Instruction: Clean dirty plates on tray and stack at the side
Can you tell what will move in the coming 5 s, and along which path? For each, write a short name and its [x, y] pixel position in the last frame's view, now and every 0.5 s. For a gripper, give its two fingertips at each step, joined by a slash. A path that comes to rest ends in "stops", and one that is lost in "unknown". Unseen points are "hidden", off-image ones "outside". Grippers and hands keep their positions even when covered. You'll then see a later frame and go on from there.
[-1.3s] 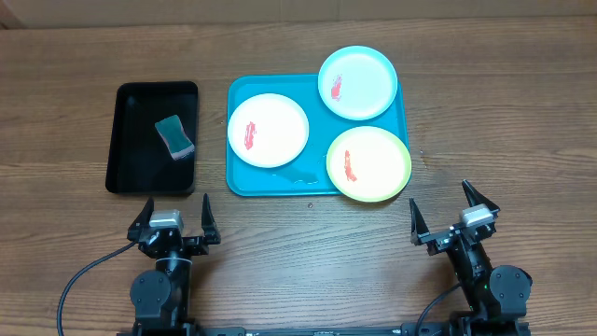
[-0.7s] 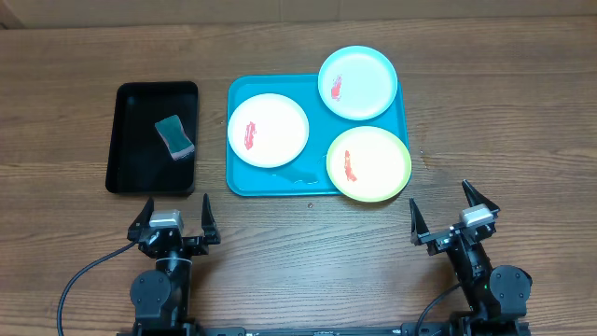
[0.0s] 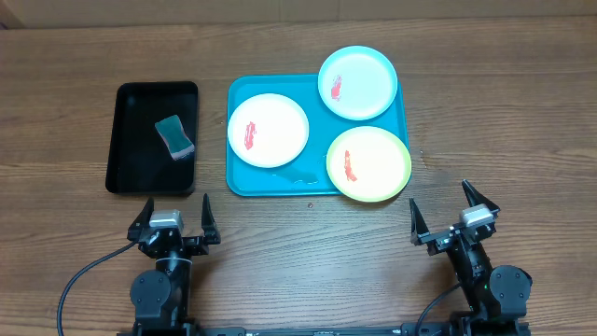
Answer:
robot's left gripper: [154, 200]/[204, 196] [154, 200]/[204, 196] [163, 198]/[213, 198] [146, 174]/[202, 172] [148, 125]/[204, 118] [143, 136]/[188, 122] [148, 146]/[186, 131] [146, 141]/[184, 125] [148, 144]/[186, 128] [169, 145]/[186, 137] [178, 147]/[178, 147]
robot's right gripper: [413, 197]/[462, 183] [413, 197]/[462, 183] [413, 195]/[462, 180] [415, 166]/[463, 146] [407, 95]/[450, 84] [325, 95]/[347, 99] [303, 122]/[320, 126] [305, 127]/[314, 129] [308, 131]/[308, 131] stops

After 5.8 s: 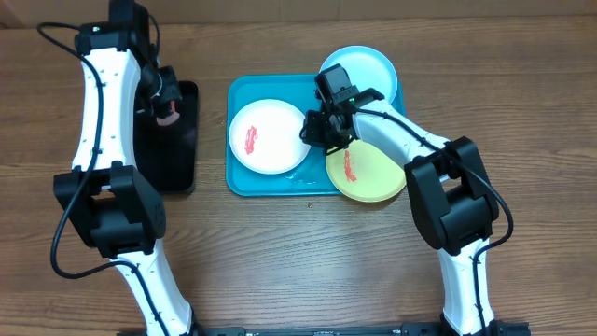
green and pink sponge: [166, 108] [187, 107] [243, 131] [264, 139] [276, 143] [256, 137] [253, 135] [271, 126] [258, 149] [287, 133] [280, 128]
robot's left gripper: [166, 112]/[166, 112] [191, 110]/[191, 110] [252, 132]/[252, 132] [247, 150]/[248, 150] [277, 151]/[277, 151] [239, 139]/[240, 139] [268, 156]/[268, 156] [268, 130]/[268, 130] [265, 156]/[265, 156] [284, 132]/[284, 132] [256, 159]/[257, 159]

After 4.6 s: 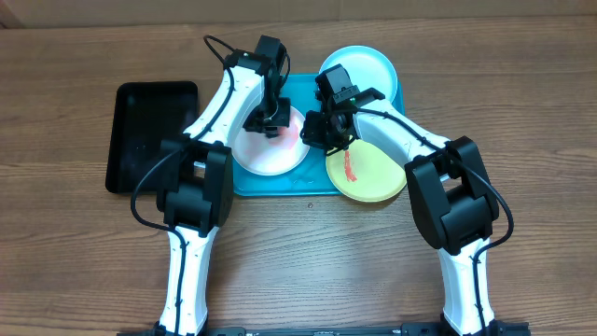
green and pink sponge: [278, 127] [281, 128] [284, 129] [270, 148] [271, 141] [253, 106] [243, 92] [243, 92] [239, 88] [235, 81] [233, 81]
white plate: [271, 138] [271, 138] [271, 137] [270, 141] [271, 139] [278, 142] [293, 140] [310, 133] [311, 105] [303, 70] [296, 95]
robot's left gripper: [268, 133]/[268, 133] [271, 163]/[272, 163] [284, 131]/[284, 131] [244, 160]/[244, 160] [287, 143]/[288, 143] [240, 96]/[240, 96] [245, 92]/[245, 92] [244, 92]/[244, 92] [224, 89]/[224, 89] [232, 88]/[232, 88] [231, 88]/[231, 88]
robot's right gripper: [311, 142]/[311, 142] [310, 144]/[310, 144] [311, 142]/[311, 142] [309, 144]/[309, 144] [312, 142]/[312, 142] [316, 149]/[316, 149] [336, 135]/[336, 135] [359, 131]/[359, 131] [358, 106]/[358, 106] [344, 92]/[344, 92] [340, 113]/[340, 113]

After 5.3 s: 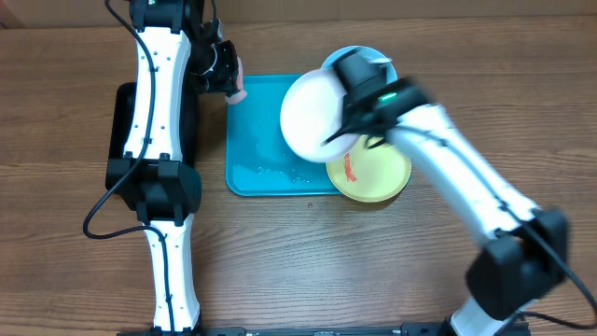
green and pink sponge: [236, 82] [248, 91] stops
white plate: [321, 115] [433, 104] [464, 113] [466, 131] [466, 136] stops
yellow-green plate: [368, 164] [368, 164] [368, 164] [368, 164] [368, 164] [369, 166] [365, 165] [331, 154] [296, 154] stops
robot's left gripper: [235, 89]/[235, 89] [249, 92]/[249, 92] stops
robot's right gripper: [372, 117]/[372, 117] [484, 121]/[484, 121] [502, 158]/[502, 158] [475, 156]/[491, 174] [457, 142]/[476, 159] [403, 180]/[419, 188] [406, 187]/[406, 187] [369, 156]/[369, 156] [333, 166]/[339, 170] [336, 147]/[354, 152] [335, 154]/[342, 155]

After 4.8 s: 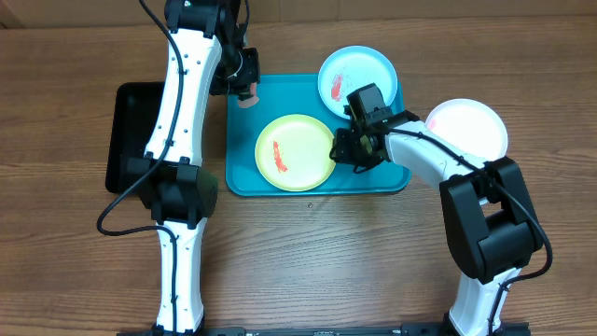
green and pink sponge: [248, 93] [247, 93] [259, 124] [271, 154] [284, 151] [269, 137] [264, 134] [271, 136] [288, 141] [271, 147] [288, 141]
yellow-green plate: [296, 153] [291, 146] [288, 149] [285, 153] [290, 141] stops
robot's left gripper: [246, 93]/[246, 93] [246, 93]/[246, 93] [273, 123]/[273, 123] [271, 158]/[272, 158] [287, 163]/[287, 163] [256, 136]/[257, 136] [294, 139]/[294, 139] [257, 143]/[258, 143] [294, 151]/[294, 151] [261, 148]/[261, 148] [297, 147]/[297, 147]
robot's right gripper: [335, 154]/[346, 157] [331, 154]/[331, 154] stops

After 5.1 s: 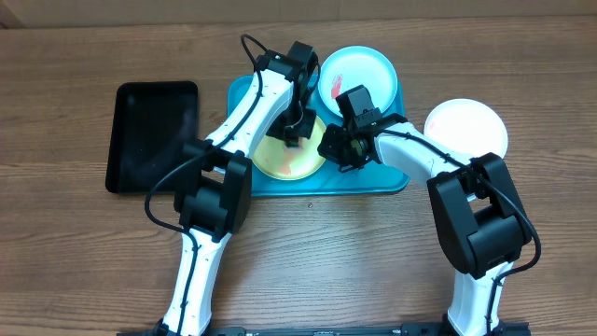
green and pink sponge: [294, 139] [271, 142] [280, 133] [281, 134] [277, 142] [273, 150] [298, 132] [274, 161] [298, 151] [290, 105] [275, 82]
robot's left gripper: [290, 139]/[290, 139] [264, 150]/[264, 150] [291, 137]/[292, 137] [268, 146]/[269, 146] [297, 136]/[297, 136] [274, 155]/[274, 155] [294, 131]/[294, 131] [269, 162]/[269, 162] [301, 154]/[301, 154] [294, 107]/[294, 107] [275, 101]/[276, 101]
robot's right gripper: [327, 154]/[327, 154] [330, 152]/[330, 152] [331, 151]/[331, 151] [331, 151]/[331, 151] [331, 151]/[331, 151] [331, 151]/[331, 151] [331, 151]/[331, 151] [330, 152]/[330, 152] [334, 150]/[334, 150] [332, 151]/[332, 151] [352, 152]/[352, 152]

